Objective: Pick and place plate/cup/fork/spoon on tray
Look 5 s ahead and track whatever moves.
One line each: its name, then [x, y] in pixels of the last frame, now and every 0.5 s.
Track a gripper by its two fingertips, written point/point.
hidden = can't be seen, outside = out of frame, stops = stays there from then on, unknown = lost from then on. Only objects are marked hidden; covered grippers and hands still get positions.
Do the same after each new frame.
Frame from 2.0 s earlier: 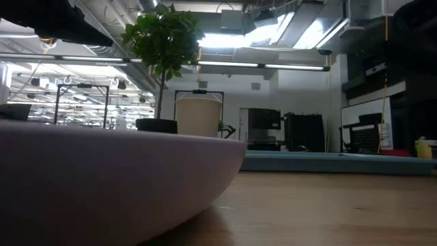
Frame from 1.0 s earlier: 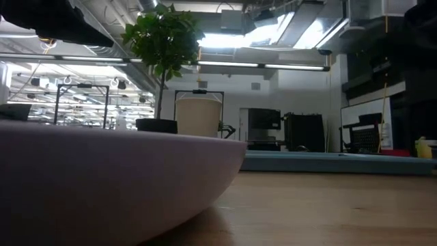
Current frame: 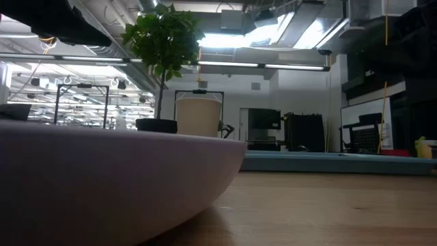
lavender plate: [104, 179] [104, 179] [104, 179] [104, 179] [104, 179] [104, 179] [104, 179] [104, 179] [102, 176] [132, 174] [178, 106]
robot's left gripper: [111, 41]/[109, 39] [114, 33]/[113, 29] outside outside [72, 62]/[69, 58] [41, 130]/[35, 131] [37, 133]/[32, 135] [53, 135]/[50, 136] [50, 149]/[47, 151] [44, 153]/[44, 153] [130, 80]/[130, 80]

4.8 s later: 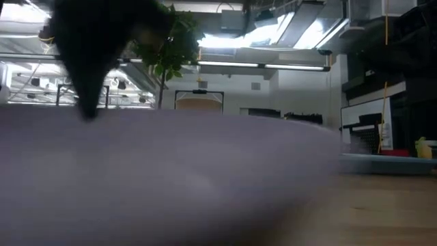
lavender plate: [150, 172] [218, 5] [288, 32] [281, 98] [279, 125] [274, 136] [272, 144] [272, 147] stops
robot's left gripper: [90, 123]/[90, 123] [208, 25]/[208, 25] [235, 29]/[235, 29] [240, 79]/[240, 79] [244, 99]/[244, 99] [243, 100]/[244, 100] [243, 98]/[245, 99] [246, 53]/[248, 54] [173, 25]/[172, 24] [137, 23]/[134, 20] [128, 38]/[126, 35]

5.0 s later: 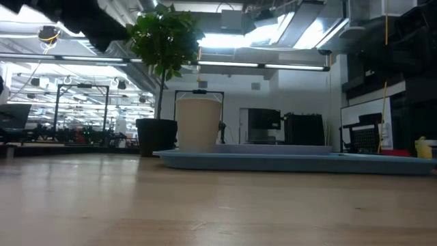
robot's left gripper: [128, 38]/[126, 35] [117, 36]/[115, 33] [114, 49]/[111, 46] [113, 64]/[111, 62] stops
robot's right gripper: [357, 55]/[351, 59] [357, 55]/[351, 59] [357, 55]/[351, 59] [357, 55]/[351, 59] [357, 55]/[351, 59] [357, 55]/[351, 59] [357, 55]/[351, 59] outside/[357, 6] [318, 50]/[316, 54] [291, 118]/[289, 117] [283, 144]/[281, 142]

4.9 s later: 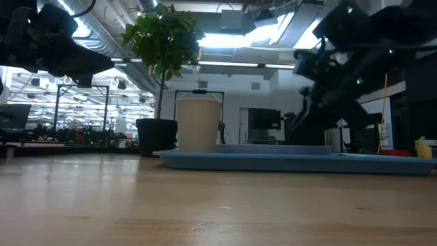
robot's right gripper: [279, 136]/[278, 134] [284, 147]/[283, 145] [294, 151]/[293, 149] [284, 126]/[283, 125] [252, 95]/[252, 96] [295, 144]/[295, 143] [309, 152]/[309, 151] [316, 154]/[316, 152] [309, 138]/[309, 137] [291, 111]/[291, 113] [322, 111]/[320, 114]

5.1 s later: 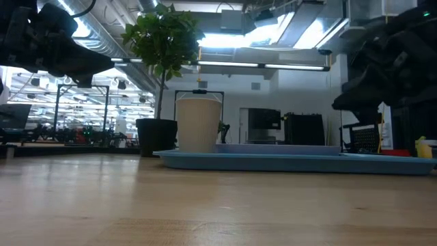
robot's right gripper: [326, 105]/[324, 109] [330, 69]/[327, 72] [337, 51]/[333, 54] [342, 71]/[338, 74] [344, 46]/[340, 50] [343, 60]/[339, 64] stops

